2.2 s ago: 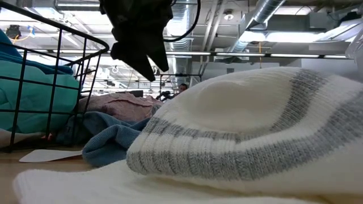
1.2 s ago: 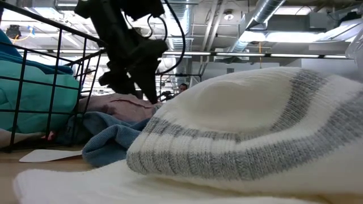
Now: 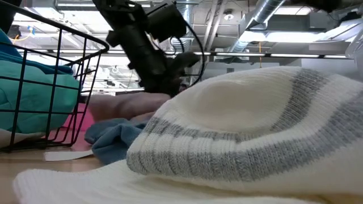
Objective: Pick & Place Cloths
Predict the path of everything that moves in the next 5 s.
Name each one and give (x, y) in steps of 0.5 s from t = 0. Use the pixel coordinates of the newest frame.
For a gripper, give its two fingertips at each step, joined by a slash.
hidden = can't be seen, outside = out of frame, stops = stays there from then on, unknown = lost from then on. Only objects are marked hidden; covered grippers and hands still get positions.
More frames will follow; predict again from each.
dusty pink cloth: (142, 111) (164, 101) (186, 91) (193, 82) (199, 69) (209, 40) (221, 11) hidden hidden hidden hidden
blue sock: (122, 139) (122, 139) (122, 139) (125, 136) (132, 129) (130, 130) (116, 139) stops
robot's left gripper: (181, 120)/(182, 120) (212, 91)/(213, 90) (221, 76)/(222, 75) (228, 66)/(228, 66) (230, 62)/(232, 59) outside outside outside stops
robot's right gripper: outside/(290, 6) (256, 5)/(253, 26) (255, 45)/(236, 46) (251, 96)/(228, 85) (242, 96)/(236, 94) (237, 53)/(234, 54) outside outside outside outside outside

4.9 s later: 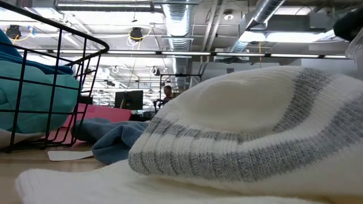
dusty pink cloth: hidden hidden (355, 48) (355, 52) (355, 58) (352, 57) (352, 49) (353, 48) (353, 52) (353, 58) (353, 64)
clear plastic container: (357, 60) (351, 55) (346, 50) (344, 48) (345, 48) (343, 47) (343, 43) (345, 41) (345, 44) (344, 50) (343, 56)

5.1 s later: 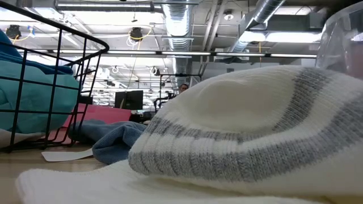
gray and red sock: hidden hidden hidden hidden hidden (210, 33) hidden (220, 1) hidden hidden hidden
robot's left gripper: outside outside outside outside outside outside outside outside outside outside (115, 43)/(115, 43)
robot's right gripper: outside outside (248, 63)/(230, 76) (241, 154)/(228, 148) (221, 113)/(221, 114) outside outside outside outside outside outside

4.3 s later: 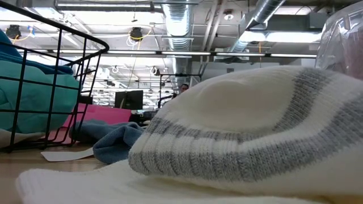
gray and red sock: hidden hidden (94, 80) (111, 95) (123, 107) stops
robot's left gripper: outside (129, 24)/(129, 24) (102, 61)/(102, 61) (101, 71)/(106, 74) (105, 71)/(114, 67) (130, 87)/(133, 89) (125, 96)/(129, 104) (125, 83)/(125, 83) (97, 71)/(97, 71) (101, 72)/(104, 73) (138, 62)/(143, 58)
robot's right gripper: outside outside outside outside outside/(263, 4) (271, 6)/(261, 31) (265, 1)/(257, 27) outside/(255, 26) (256, 2)/(250, 28) stops

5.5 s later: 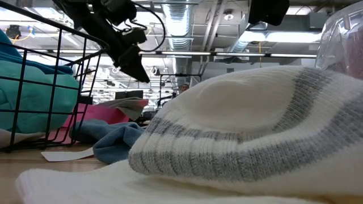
robot's left gripper: (144, 81)/(149, 82) (136, 104)/(140, 109) (131, 106)/(131, 106) (120, 71)/(120, 71) (131, 71)/(133, 71) (132, 98)/(136, 104) (132, 103)/(134, 105) (133, 86)/(133, 86) (107, 72)/(107, 72) (120, 68)/(122, 66) (137, 77)/(141, 76)
robot's right gripper: (256, 3)/(250, 29) (256, 4)/(250, 29) (255, 4)/(250, 29) (248, 10)/(245, 32) (246, 12)/(243, 34) (246, 12)/(244, 34) (246, 12)/(243, 34) (246, 12)/(243, 34) (246, 12)/(243, 34) (246, 12)/(243, 34) (243, 14)/(241, 35)

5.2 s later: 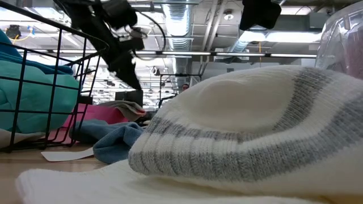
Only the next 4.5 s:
robot's left gripper: (138, 89)/(141, 91) (130, 113)/(131, 120) (133, 102)/(133, 102) (128, 66)/(128, 66) (144, 59)/(146, 57) (144, 83)/(146, 87) (138, 110)/(138, 117) (136, 112)/(137, 113) (137, 68)/(137, 68) (105, 63)/(105, 63)

